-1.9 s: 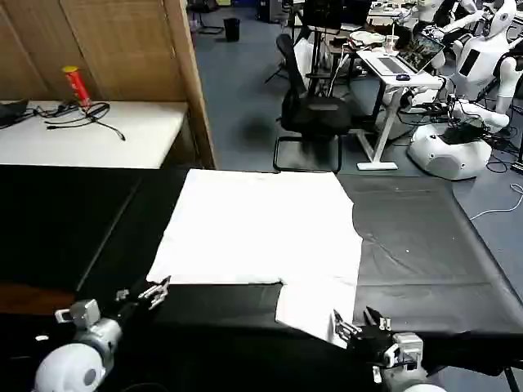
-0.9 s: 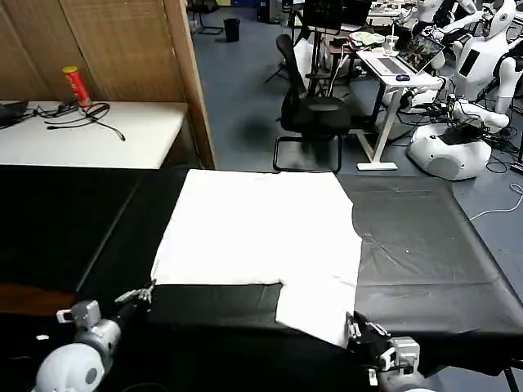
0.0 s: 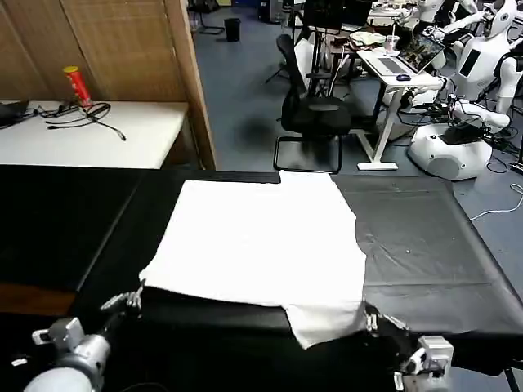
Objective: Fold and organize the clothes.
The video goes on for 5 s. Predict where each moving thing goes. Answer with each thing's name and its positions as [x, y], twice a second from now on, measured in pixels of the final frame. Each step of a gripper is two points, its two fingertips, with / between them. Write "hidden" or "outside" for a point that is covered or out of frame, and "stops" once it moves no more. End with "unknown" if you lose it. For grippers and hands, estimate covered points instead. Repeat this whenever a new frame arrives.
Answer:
white t-shirt: [268, 252] [265, 231] [263, 224] [263, 224] [263, 224] [264, 225] [262, 233] [256, 249] [254, 256] stops
robot's left gripper: [147, 277]/[147, 277] [159, 243]/[159, 243] [161, 234]/[161, 234] [153, 231]/[178, 230] [154, 247]/[175, 245] [163, 253]/[163, 253] [149, 266]/[149, 266] [123, 292]/[153, 293] [114, 300]/[146, 302] [137, 218]/[164, 216] [166, 197]/[189, 196]
robot's right gripper: [362, 264]/[362, 264] [349, 232]/[349, 232] [346, 227]/[346, 227] [336, 243]/[362, 240] [342, 260]/[362, 256] [357, 261]/[358, 261] [364, 277]/[364, 277] [346, 307]/[376, 300] [344, 289]/[375, 282] [338, 204]/[365, 200] [328, 191]/[351, 190]

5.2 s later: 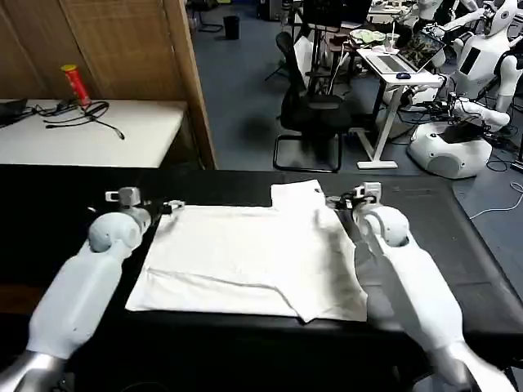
white t-shirt: [254, 256] [254, 256] [254, 256] [254, 256] [253, 256] [251, 258] [248, 266] [248, 274] stops
robot's left gripper: [166, 199]/[189, 199] [172, 203]/[186, 202] [172, 205]/[178, 205] [173, 207]/[173, 207] [176, 207]/[176, 207] [166, 199]/[166, 199] [151, 220]/[151, 220] [152, 243]/[152, 243] [151, 260]/[151, 260] [134, 269]/[161, 277] [138, 233]/[164, 235]
robot's right gripper: [322, 191]/[344, 189] [311, 195]/[333, 194] [312, 199]/[331, 198] [322, 198]/[322, 198] [321, 189]/[321, 189] [333, 194]/[333, 194] [346, 216]/[346, 216] [343, 244]/[343, 244] [341, 265]/[341, 265] [330, 261]/[357, 249] [338, 232]/[364, 227]

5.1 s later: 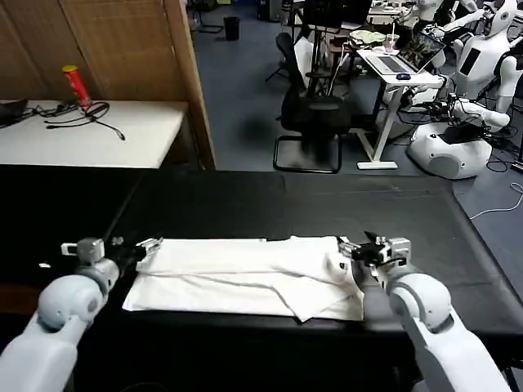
white t-shirt: [247, 277] [247, 277] [248, 274] [248, 271] [248, 270] [248, 270] [228, 268] [205, 264] [216, 264] [231, 266] [233, 267]
robot's left gripper: [141, 231]/[167, 232] [157, 237]/[164, 237] [158, 239]/[158, 239] [148, 227]/[173, 228] [142, 238]/[167, 238] [158, 262]/[158, 262] [157, 260]/[157, 260] [103, 235]/[103, 235] [175, 236]/[175, 236] [251, 246]/[251, 246] [246, 245]/[272, 248]
robot's right gripper: [338, 231]/[364, 228] [338, 235]/[354, 235] [350, 231]/[350, 231] [335, 234]/[359, 232] [338, 232]/[365, 229] [337, 232]/[365, 229] [340, 228]/[367, 225] [341, 229]/[368, 226] [348, 234]/[376, 232] [350, 239]/[378, 236] [344, 240]/[372, 237]

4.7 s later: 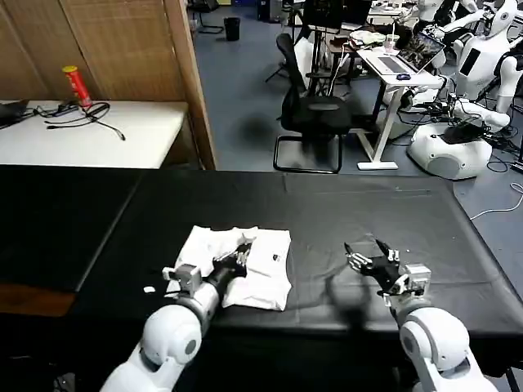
robot's left gripper: [255, 244]/[255, 244] [255, 246]/[280, 247] [232, 223]/[258, 225] [192, 226]/[219, 230] [185, 231]/[212, 234] [182, 230]/[210, 234] [182, 231]/[209, 234] [186, 236]/[213, 239] [184, 240]/[210, 240] [180, 255]/[202, 248] [193, 261]/[193, 261]
robot's right gripper: [347, 239]/[375, 236] [338, 241]/[365, 237] [289, 253]/[314, 243] [234, 258]/[253, 244] [241, 257]/[243, 256] [265, 267]/[266, 266] [274, 300]/[298, 281] [269, 274]/[294, 258] [284, 272]/[310, 258] [298, 241]/[328, 232] [310, 228]/[339, 221]

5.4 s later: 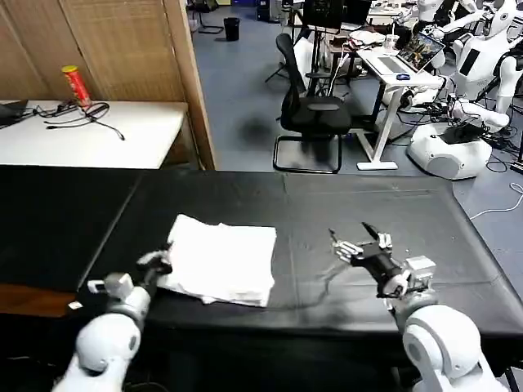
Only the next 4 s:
white t-shirt: [221, 261] [180, 245] [156, 235] [194, 255] [209, 263] [224, 261] [240, 261] stops
robot's left gripper: [186, 248]/[186, 248] [114, 216]/[114, 216] [161, 208]/[161, 208] [231, 235]/[259, 245] [214, 228]/[242, 237] [200, 227]/[228, 235] [190, 232]/[218, 237] [184, 243]/[213, 247] [172, 277]/[202, 280]
robot's right gripper: [327, 225]/[357, 219] [346, 228]/[375, 223] [344, 235]/[373, 230] [295, 258]/[321, 254] [250, 268]/[270, 263] [267, 262]/[267, 262] [288, 262]/[311, 257] [315, 248]/[343, 239] [349, 279]/[383, 272]

